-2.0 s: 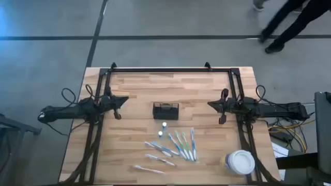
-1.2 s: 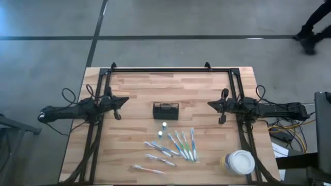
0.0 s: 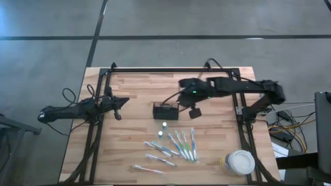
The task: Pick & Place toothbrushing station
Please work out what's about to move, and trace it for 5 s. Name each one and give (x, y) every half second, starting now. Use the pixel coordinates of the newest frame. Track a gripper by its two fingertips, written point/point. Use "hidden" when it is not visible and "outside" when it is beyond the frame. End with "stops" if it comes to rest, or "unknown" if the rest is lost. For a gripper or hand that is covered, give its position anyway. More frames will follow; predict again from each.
teal toothpaste tube with white cap: (164, 127) (164, 127) hidden hidden hidden hidden hidden hidden (163, 119) (181, 105) (199, 91)
robot's right gripper: (177, 105)/(176, 102) (170, 118)/(164, 113) (169, 124)/(163, 120) (168, 126)/(162, 122) (167, 129)/(161, 125) (167, 128)/(162, 125) (166, 128)/(162, 125) (165, 127)/(163, 125) (166, 117)/(164, 114) (184, 96)/(183, 92) (206, 90)/(206, 87)

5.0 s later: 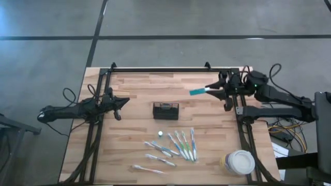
teal toothpaste tube with white cap: (199, 91) (200, 94) (200, 95) (197, 89) (183, 89) (167, 101) (163, 105) hidden hidden hidden hidden
robot's right gripper: (206, 90)/(206, 87) (206, 94)/(206, 91) (205, 96)/(205, 93) (202, 89)/(203, 86) (185, 89)/(185, 86) (167, 99)/(167, 96) (164, 105)/(164, 102) (163, 107)/(163, 104) (162, 109)/(162, 106) (161, 111)/(162, 108) (162, 113)/(162, 110)

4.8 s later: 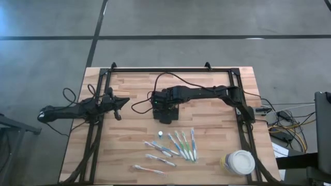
robot's right gripper: (161, 112)/(161, 109) (162, 113)/(162, 111) (162, 114)/(162, 111) (162, 115)/(162, 110) (162, 114)/(162, 109) (163, 114)/(163, 108) (164, 113)/(164, 107) (164, 110)/(164, 103) (165, 106)/(163, 99) (186, 104)/(185, 96) (204, 100)/(204, 99)

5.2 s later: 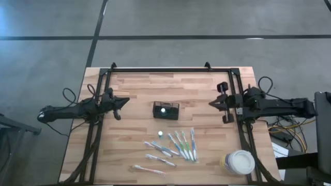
robot's left gripper: (129, 99)/(129, 99) (129, 101)/(129, 101) (133, 101)/(133, 102) (156, 114)/(154, 122) (165, 126)/(159, 133) (168, 131)/(160, 134) (167, 130)/(159, 133) (167, 131)/(160, 134) (166, 132)/(161, 133) (165, 133)/(162, 134) (165, 134)/(161, 135)

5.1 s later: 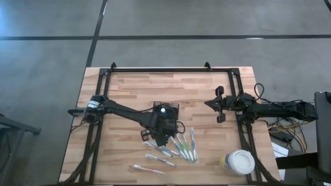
teal toothpaste tube with white cap: hidden (161, 135) (144, 126) (139, 117) (141, 114) (142, 113) (144, 101) (152, 102) (159, 105) (166, 109) (168, 109)
robot's left gripper: (164, 133)/(161, 135) (162, 129)/(159, 131) (142, 118)/(139, 121) (133, 111)/(132, 115) (135, 109)/(135, 113) (135, 111)/(135, 114) (134, 96)/(134, 99) (151, 98)/(151, 101) (165, 102)/(165, 106) stops

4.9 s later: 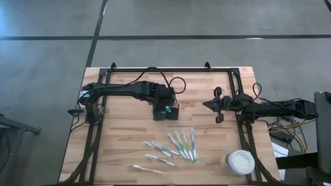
robot's left gripper: (166, 103)/(166, 107) (166, 103)/(165, 107) (167, 104)/(167, 107) (168, 106)/(168, 109) (169, 108)/(168, 111) (170, 105)/(169, 112) (156, 92)/(155, 100) (131, 86)/(132, 89) (132, 98)/(132, 98) (132, 102)/(132, 103) (132, 102)/(132, 103)
robot's right gripper: (202, 103)/(202, 103) (203, 103)/(203, 103) (203, 103)/(203, 103) (203, 103)/(203, 103) (203, 103)/(203, 103) (203, 103)/(203, 103) (203, 103)/(203, 103) (202, 103)/(202, 103) (203, 103)/(203, 103) (203, 97)/(203, 97) (205, 96)/(205, 96)

